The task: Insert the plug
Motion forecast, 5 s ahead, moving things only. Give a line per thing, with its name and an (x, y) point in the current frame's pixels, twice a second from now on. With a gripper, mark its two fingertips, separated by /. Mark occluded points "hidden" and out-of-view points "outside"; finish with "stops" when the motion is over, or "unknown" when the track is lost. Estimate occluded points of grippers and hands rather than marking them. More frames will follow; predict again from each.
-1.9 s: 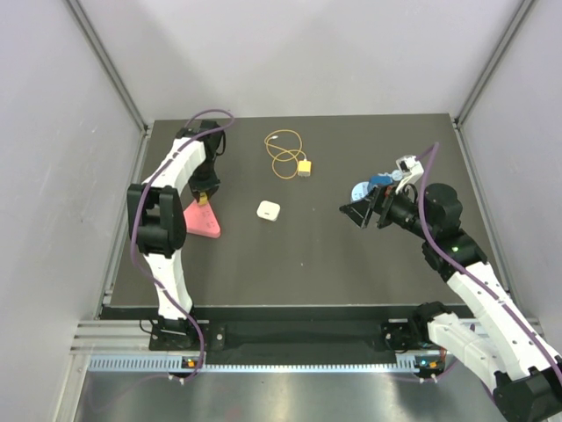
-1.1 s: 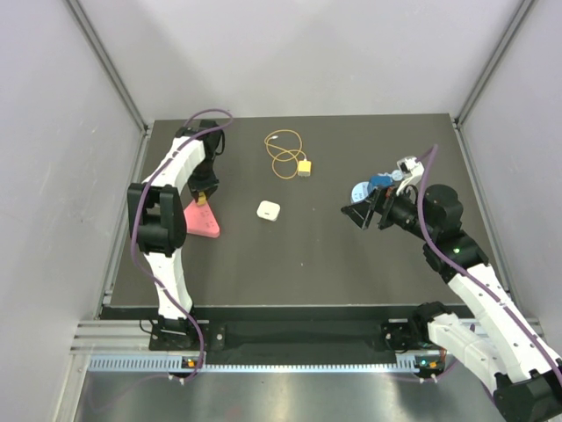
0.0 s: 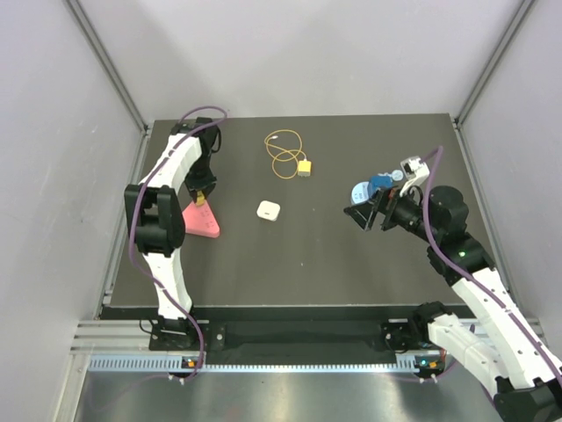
small yellow plug: (200, 198) (198, 199) (198, 199) (199, 200) (199, 199) (197, 200) (192, 201) (180, 198) (177, 197) (188, 199) (207, 201)
pink triangular power strip: (201, 221) (201, 221) (201, 221) (201, 221) (201, 221) (198, 221) (193, 221) (185, 217) (184, 216) (192, 217) (207, 220)
robot's left gripper: (194, 201)/(202, 199) (194, 202)/(202, 199) (193, 203)/(201, 200) (194, 203)/(202, 200) (194, 202)/(202, 199) (192, 203)/(200, 200) (190, 209)/(197, 206) (179, 206)/(186, 202) (178, 207)/(185, 202) (182, 206)/(188, 201) (204, 209)/(211, 204)
robot's right gripper: (346, 207)/(369, 200) (348, 207)/(371, 200) (349, 208)/(373, 200) (350, 207)/(374, 200) (350, 207)/(375, 200) (351, 207)/(376, 201) (352, 208)/(377, 201) (352, 208)/(378, 201) (342, 205)/(366, 200) (266, 206)/(287, 199) (272, 208)/(295, 193)

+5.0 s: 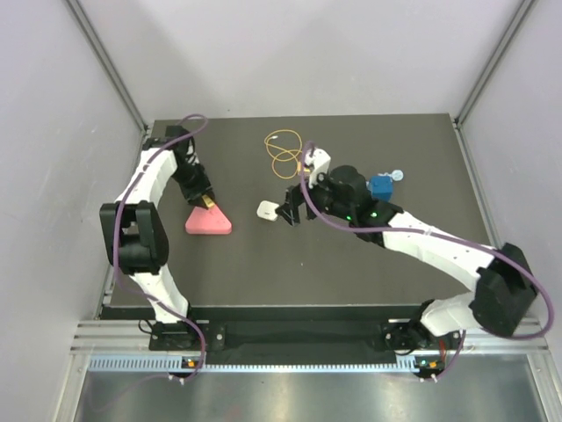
small yellow plug: (208, 201) (265, 211) (306, 225) (311, 232) (309, 233) (306, 227) (298, 218) (277, 209) (242, 201) (204, 197) (202, 194)
robot's left gripper: (209, 207)/(216, 203) (265, 218)/(273, 217) (298, 234)/(303, 234) (303, 241)/(308, 241) (304, 238)/(310, 238) (303, 221)/(313, 220) (300, 221)/(309, 220) (300, 221)/(307, 221) (210, 199)/(218, 195) (196, 195)/(203, 190) (195, 195)/(201, 191)
robot's right gripper: (277, 209)/(300, 192) (298, 244)/(311, 213) (305, 246)/(316, 209) (302, 250)/(310, 215) (305, 237)/(309, 222) (302, 228)/(308, 214) (300, 226)/(307, 213) (295, 233)/(311, 207) (316, 212)/(343, 191) (312, 216)/(339, 198) (312, 219)/(339, 200)

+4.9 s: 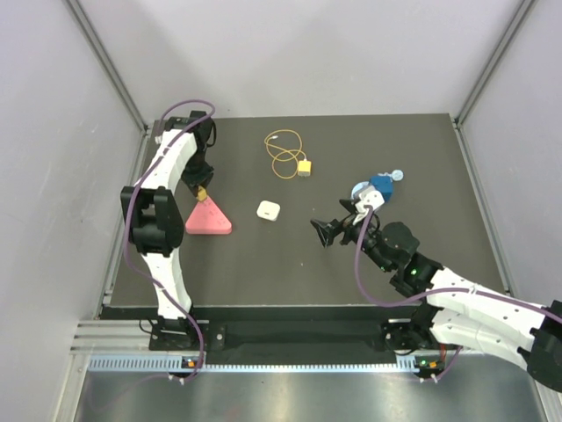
small yellow plug: (201, 193) (205, 198) (204, 198) (204, 199) (200, 202) (196, 209) (201, 203) (205, 200) hidden hidden hidden
pink triangular power strip: (208, 220) (208, 220) (208, 220) (208, 220) (205, 223) (200, 229) (201, 224) stops
robot's left gripper: (195, 195)/(201, 191) (198, 199)/(204, 195) (198, 199)/(203, 195) (197, 200)/(203, 196) (194, 205)/(200, 201) (190, 211)/(196, 207) (196, 205)/(212, 198) (196, 189)/(215, 183) (220, 201)/(237, 193) (231, 204)/(245, 197) (233, 214)/(246, 207)
robot's right gripper: (312, 218)/(339, 200) (305, 218)/(332, 200) (302, 220)/(328, 201) (301, 220)/(327, 201) (301, 220)/(327, 201) (302, 219)/(327, 201) (305, 219)/(332, 201) (300, 200)/(330, 190) (291, 171)/(319, 168) (270, 200)/(290, 189) (268, 214)/(281, 201)

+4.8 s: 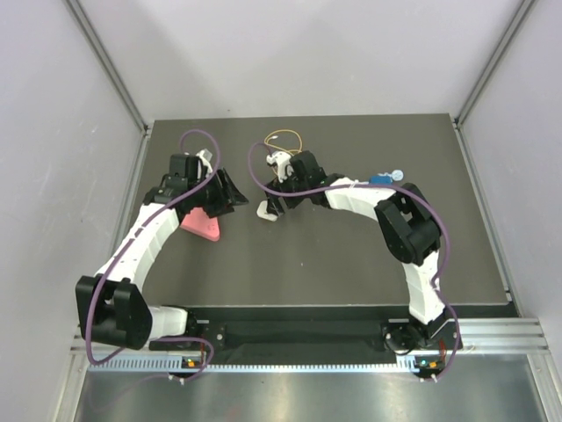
white square plug adapter: (269, 210) (259, 215) (255, 217) (255, 217) (257, 216) (264, 217) (294, 226) (313, 237) (312, 246) (312, 252) (312, 251)
robot's left gripper: (234, 209)/(247, 201) (230, 225)/(243, 217) (212, 215)/(223, 206) (241, 220)/(264, 214) (247, 221)/(267, 218) (248, 218)/(268, 217) (281, 215)/(299, 225) (296, 233)/(311, 250) (297, 242)/(309, 261) stops
robot's right gripper: (268, 211)/(283, 197) (266, 219)/(274, 210) (282, 227)/(285, 225) (291, 213)/(315, 204) (321, 198)/(348, 192) (326, 204)/(351, 202) (326, 207)/(340, 209) (314, 230)/(323, 232) (304, 247)/(308, 248) (299, 253)/(303, 254) (298, 255)/(302, 257)

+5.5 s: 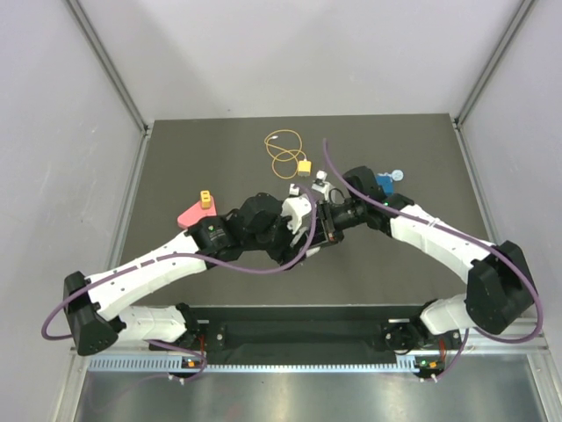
small yellow plug: (205, 200) hidden (205, 200) (206, 199) (221, 195) (256, 195) (261, 198) stops
pink triangular power strip: (201, 221) (201, 221) (201, 221) (202, 221) (216, 217) (252, 217) (258, 221) stops
white square plug adapter: (311, 246) (331, 214) (337, 216) (338, 217) (344, 219) (349, 211) (296, 193) (279, 212) (277, 216) (275, 219) (274, 220)
robot's left gripper: (289, 237)/(305, 257) (234, 198)/(260, 195) (153, 216)/(167, 196) (174, 225)/(185, 212) (189, 221)/(198, 211) (230, 223)/(240, 215) (231, 225)/(244, 216) (236, 233)/(248, 225) (237, 234)/(248, 227) (238, 230)/(249, 221) (237, 234)/(248, 225)
robot's right gripper: (300, 248)/(302, 248) (325, 218)/(327, 218) (331, 220)/(333, 220) (332, 221)/(334, 221) (337, 222)/(339, 222) (342, 215)/(345, 215) (294, 198)/(297, 197) (274, 216)/(277, 215) (272, 222)/(275, 221) (271, 224)/(274, 223) (271, 226)/(274, 225)

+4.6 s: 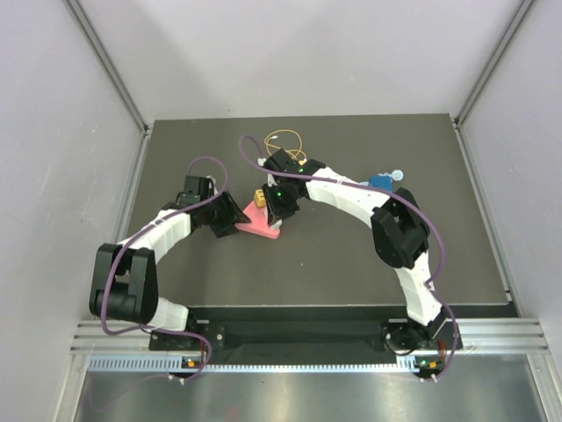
white square plug adapter: (275, 219) (274, 220) (273, 222) (271, 222) (269, 223) (268, 224) (267, 225) stops
robot's left gripper: (238, 230)/(249, 221) (237, 233)/(248, 224) (239, 230)/(248, 223) (242, 230)/(248, 223) (241, 230)/(248, 224) (241, 231)/(248, 225) (241, 231)/(248, 226) (236, 233)/(244, 227) (221, 221)/(238, 211) (229, 206)/(248, 198) (233, 208)/(250, 201)
robot's right gripper: (271, 224)/(274, 223) (271, 227)/(274, 226) (269, 227)/(272, 226) (267, 227)/(271, 227) (267, 228)/(270, 228) (265, 229)/(268, 229) (263, 231)/(266, 231) (260, 232)/(274, 230) (282, 191)/(296, 190) (303, 177)/(318, 176) (295, 168)/(313, 167)

